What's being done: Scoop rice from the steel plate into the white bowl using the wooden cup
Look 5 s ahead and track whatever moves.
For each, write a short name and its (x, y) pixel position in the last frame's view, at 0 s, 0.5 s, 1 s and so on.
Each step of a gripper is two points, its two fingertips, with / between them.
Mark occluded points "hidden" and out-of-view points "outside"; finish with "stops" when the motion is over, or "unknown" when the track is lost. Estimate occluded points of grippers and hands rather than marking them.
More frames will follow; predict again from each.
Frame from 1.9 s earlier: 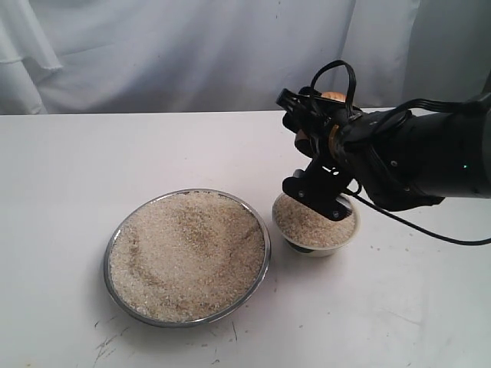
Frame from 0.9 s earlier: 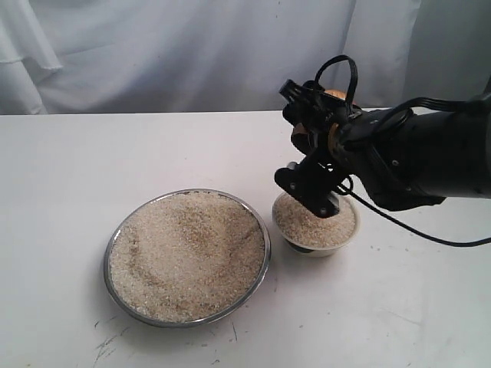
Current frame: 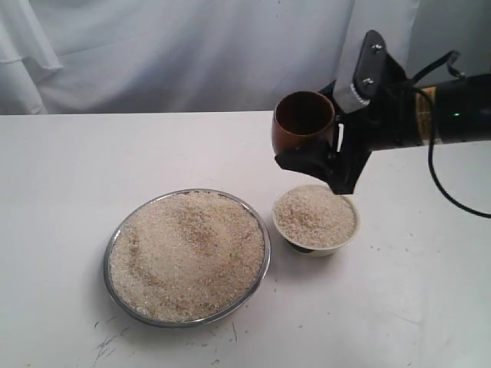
brown wooden cup: (304, 125) (331, 213) (310, 264) (301, 297) (300, 314) (295, 314) (315, 314) stops
robot's right gripper: (278, 161)/(295, 114) (310, 255)/(306, 192) (290, 301)/(291, 243) (286, 338)/(283, 276) (290, 363)/(278, 295) (290, 357)/(277, 279) (282, 328)/(271, 248) (268, 78)/(300, 26) (307, 41)/(310, 40) (355, 85)/(359, 84) outside

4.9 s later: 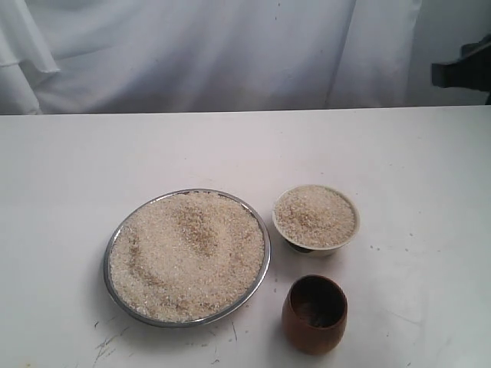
robot's right gripper: (482, 42)/(488, 41) outside outside outside outside outside outside outside stops

